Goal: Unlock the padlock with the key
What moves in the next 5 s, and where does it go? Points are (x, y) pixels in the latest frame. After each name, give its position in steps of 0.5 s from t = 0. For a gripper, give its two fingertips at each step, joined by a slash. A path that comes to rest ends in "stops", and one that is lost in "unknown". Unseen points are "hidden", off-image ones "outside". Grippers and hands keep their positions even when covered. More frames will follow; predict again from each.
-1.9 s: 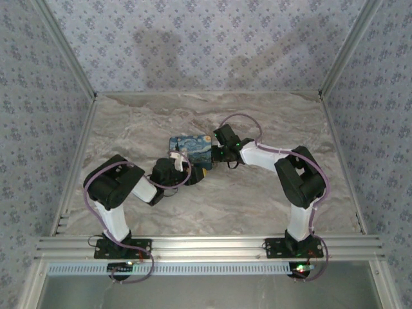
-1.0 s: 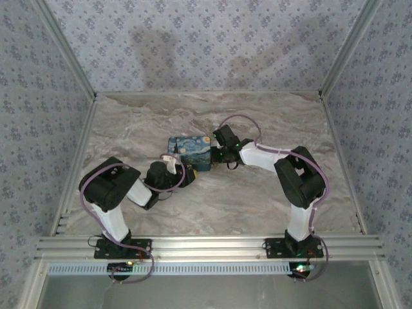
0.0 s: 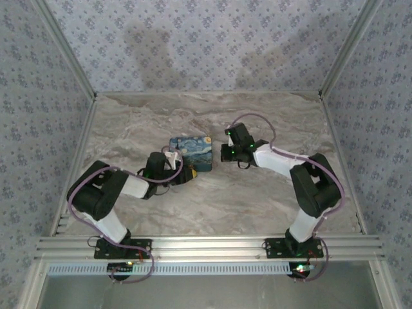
blue Starry Night tin box: (191, 154) (196, 153) (203, 150) (206, 148) (207, 146) (209, 145) stops
small blue padlock: hidden (200, 170) (206, 167) (208, 165) (210, 164) (210, 163) stops
small silver key: hidden (232, 161) (234, 163) (232, 164) (229, 164) (220, 166) (214, 167) stops
robot's left gripper: (194, 174)/(195, 174) (198, 172)/(198, 172) (206, 165)/(207, 164) (207, 163)/(208, 163) (209, 161)/(209, 160) (209, 160)/(210, 159) stops
robot's right gripper: (224, 153)/(224, 153) (233, 160)/(233, 160) (238, 164)/(238, 164) (238, 157)/(238, 157) (236, 155)/(236, 155) (223, 169)/(223, 169) (216, 169)/(216, 169) stops

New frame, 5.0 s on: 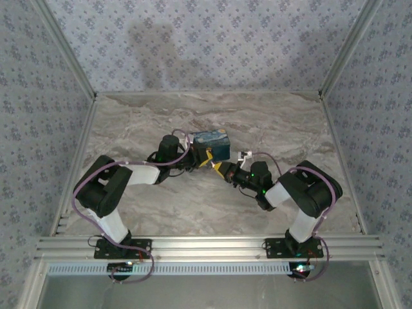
robot's right gripper: (215, 166)/(215, 166) (215, 164)/(215, 165) (216, 162)/(216, 162) (213, 159)/(213, 160) (213, 158)/(213, 158) (213, 158)/(213, 158) (213, 157)/(213, 160) (221, 171)/(223, 177) (225, 167)/(232, 169) (218, 170)/(226, 169) (214, 168)/(223, 165)

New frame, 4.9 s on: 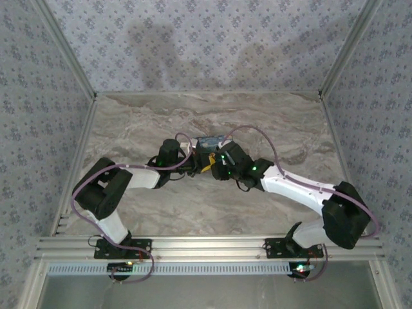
blue Starry Night tin box: (214, 151) (214, 151) (214, 151) (214, 151) (212, 150) (211, 149) (208, 151) (207, 154) (208, 156) stops
small blue padlock: (214, 164) hidden hidden hidden hidden hidden hidden (210, 175) stops
robot's left gripper: (214, 163)/(214, 163) (213, 163)/(214, 162) (212, 163)/(213, 162) (212, 161)/(212, 161) (211, 160)/(211, 160) (210, 159)/(210, 159) (208, 163)/(209, 163) (205, 174)/(208, 171) (199, 177)/(203, 173) (180, 170)/(188, 164) (182, 164)/(188, 160)
robot's right gripper: (215, 168)/(224, 166) (213, 168)/(221, 165) (213, 169)/(222, 166) (212, 170)/(221, 167) (210, 166)/(217, 163) (212, 165)/(212, 165) (210, 169)/(210, 169) (209, 180)/(209, 179) (214, 184)/(214, 184) stops

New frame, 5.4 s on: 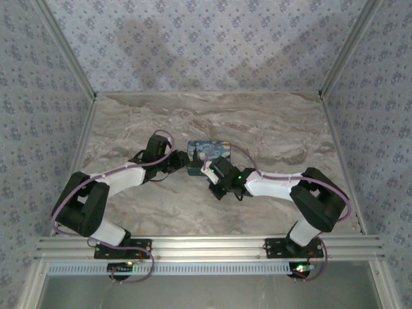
robot's left gripper: (186, 161)/(189, 159) (186, 160)/(189, 159) (186, 161)/(189, 158) (186, 161)/(189, 159) (186, 161)/(189, 159) (184, 161)/(188, 158) (173, 161)/(179, 157) (159, 164)/(169, 160) (156, 166)/(167, 161) stops
robot's right gripper: (213, 185)/(213, 185) (213, 183)/(213, 183) (213, 182)/(213, 182) (214, 181)/(214, 181) (214, 179)/(214, 179) (205, 180)/(205, 180) (213, 171)/(213, 171) (252, 156)/(252, 156) (270, 167)/(271, 167) (266, 168)/(268, 168) (262, 164)/(271, 165)

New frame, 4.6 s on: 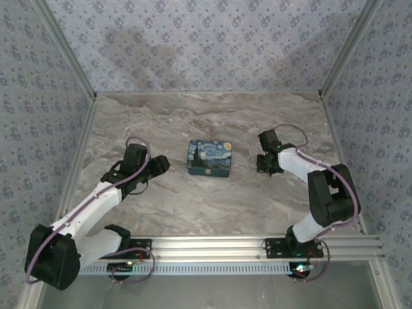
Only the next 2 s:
robot's left gripper: (155, 167)/(166, 162) (152, 167)/(165, 162) (126, 156)/(148, 149) (110, 161)/(132, 155) (112, 154)/(134, 149)
robot's right gripper: (266, 168)/(267, 168) (261, 162)/(273, 164) (273, 147)/(297, 151) (289, 154)/(312, 160) (281, 148)/(303, 152)

